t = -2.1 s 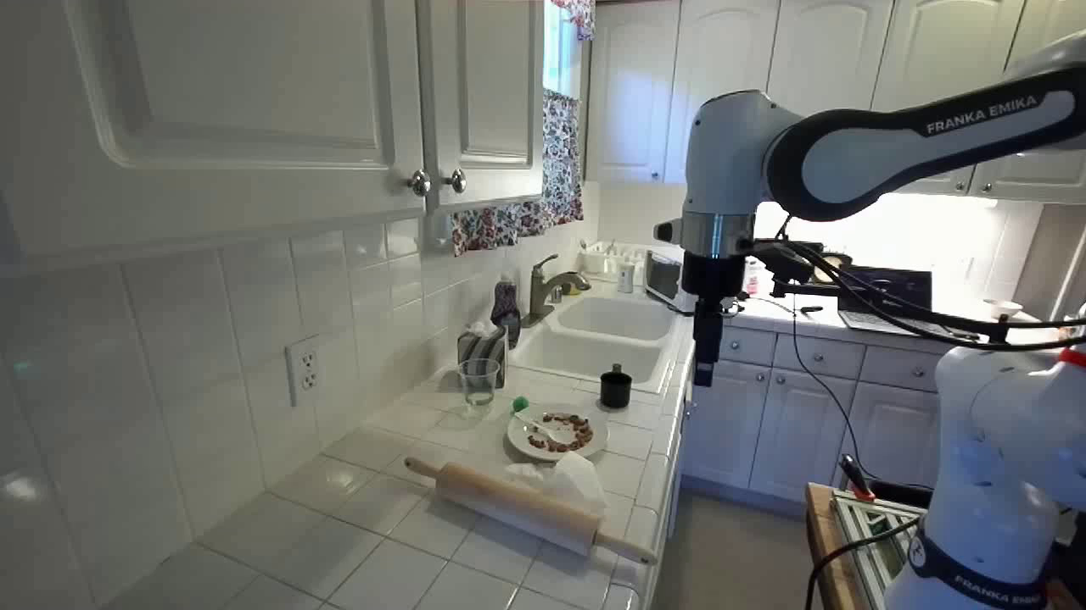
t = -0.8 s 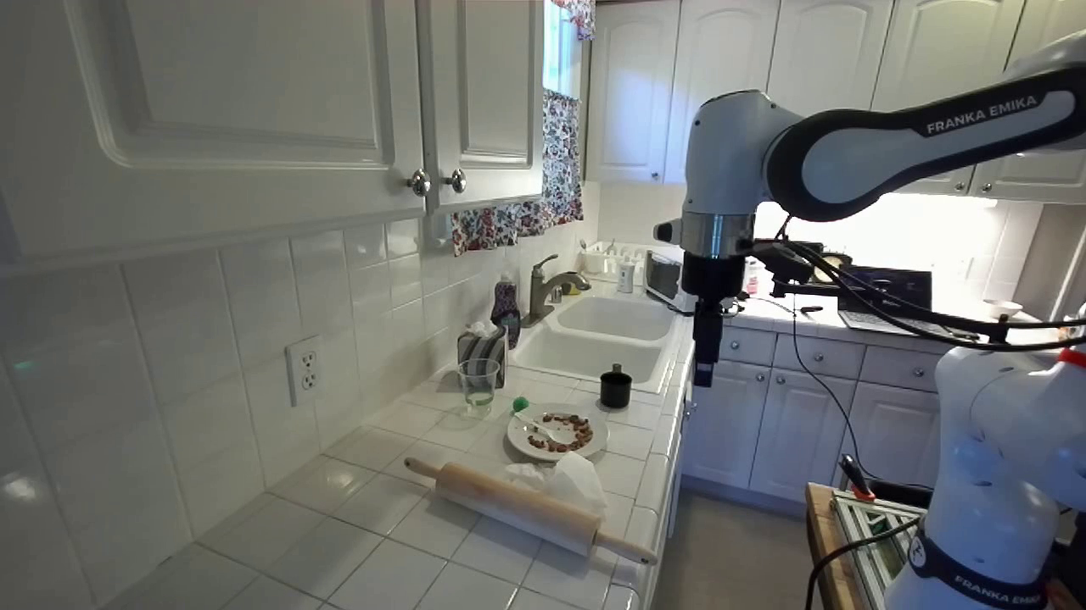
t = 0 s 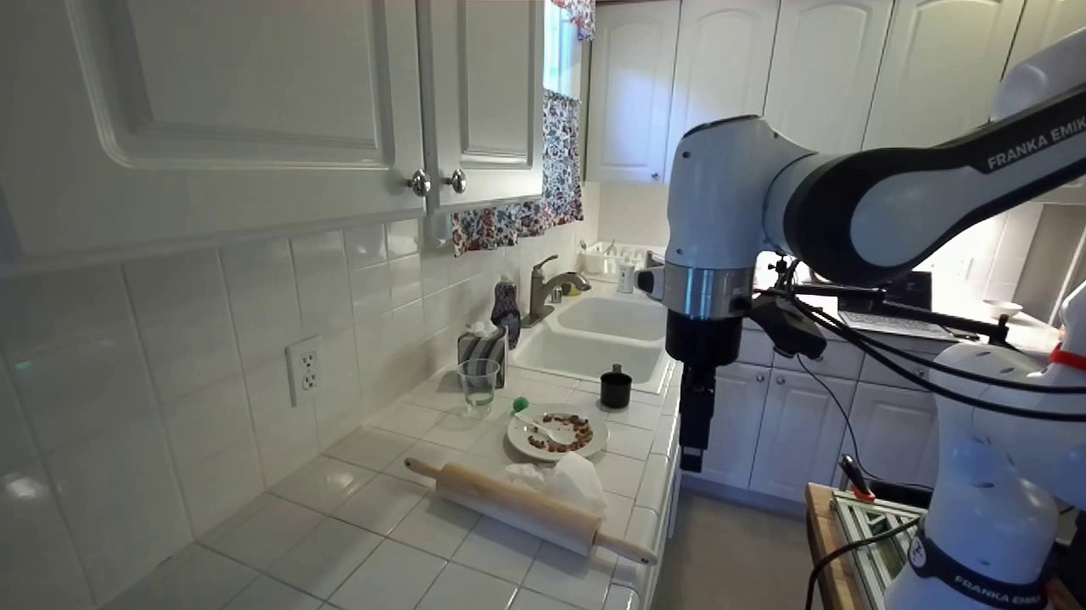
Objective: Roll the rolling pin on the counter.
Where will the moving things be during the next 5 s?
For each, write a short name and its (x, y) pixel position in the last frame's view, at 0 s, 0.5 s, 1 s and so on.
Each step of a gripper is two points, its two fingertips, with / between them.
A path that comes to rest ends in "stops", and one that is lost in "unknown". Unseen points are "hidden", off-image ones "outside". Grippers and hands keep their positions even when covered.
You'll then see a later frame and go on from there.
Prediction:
wooden rolling pin: (514, 507) (514, 507) (514, 507) (514, 507) (514, 507) (514, 507) (514, 507) (514, 507) (511, 508) (499, 516) (472, 545)
gripper: (691, 423)/(688, 467) (687, 433)/(683, 478) (688, 437)/(684, 481) (679, 470)/(672, 514) (667, 472)/(658, 514) (654, 495)/(645, 537) (645, 511)/(636, 554) (634, 526)/(629, 557) (632, 539)/(629, 553) (625, 540)/(623, 554) (604, 559)/(603, 575)

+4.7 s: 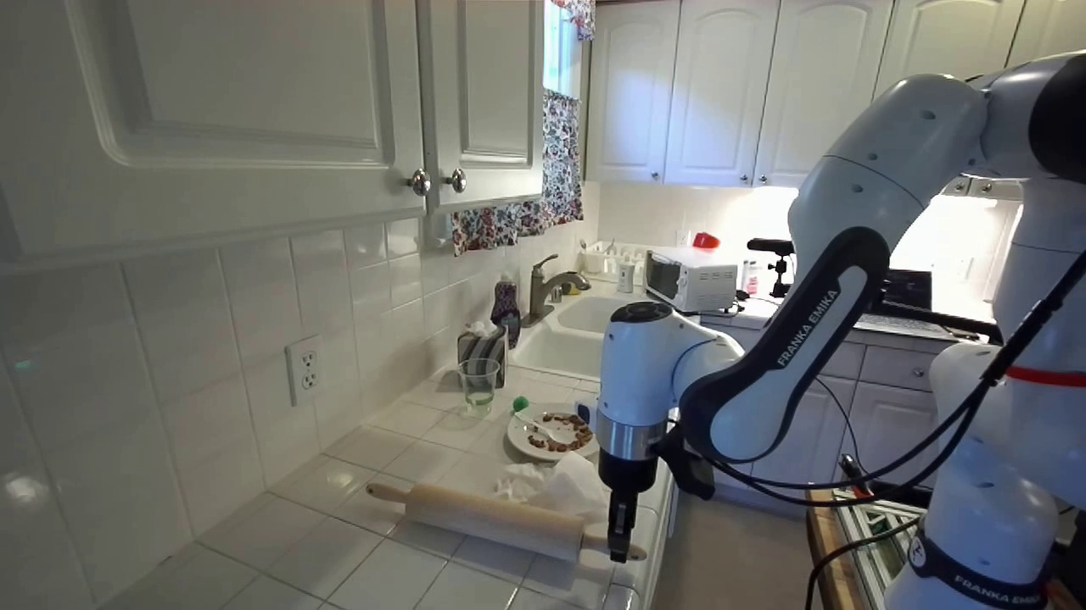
wooden rolling pin: (494, 520) (461, 557) hidden hidden (429, 574) (462, 533) (495, 517) (479, 549) (456, 586) (443, 608) hidden
gripper: (619, 543)/(617, 558) (600, 571)/(600, 588) outside outside (572, 597)/outside (583, 572)/(577, 587) (609, 569)/(601, 581) (608, 581)/(603, 597) (607, 606)/outside outside outside

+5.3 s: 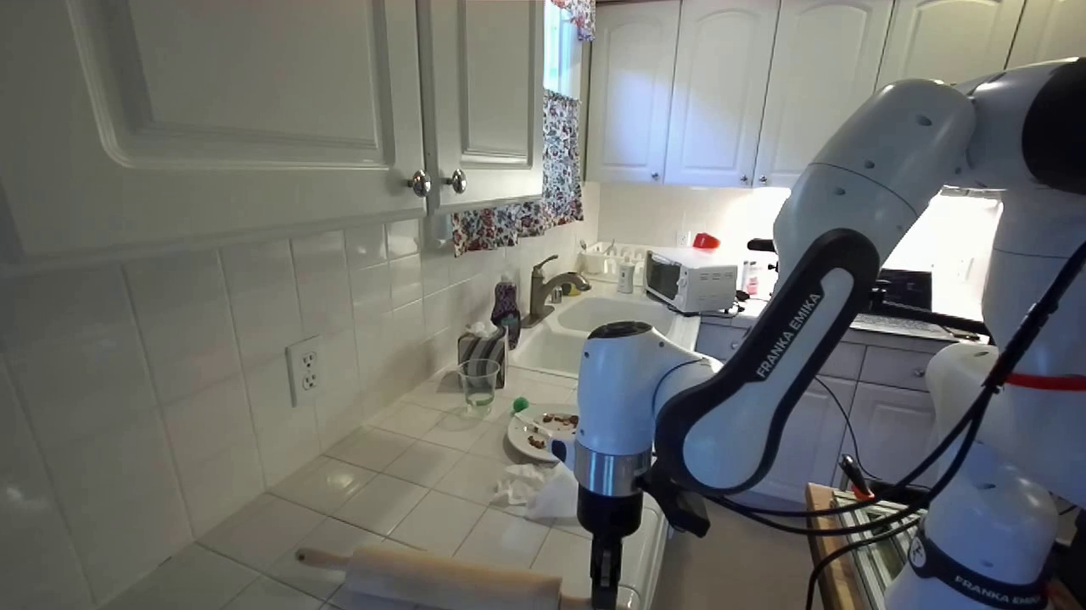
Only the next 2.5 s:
wooden rolling pin: (453, 581) (482, 532) (490, 513) (483, 505) stops
gripper: (602, 604)/outside (601, 585)/(595, 597) (601, 566)/(594, 577) (598, 538)/(593, 549) (597, 527)/(593, 541) (632, 484)/(617, 521)

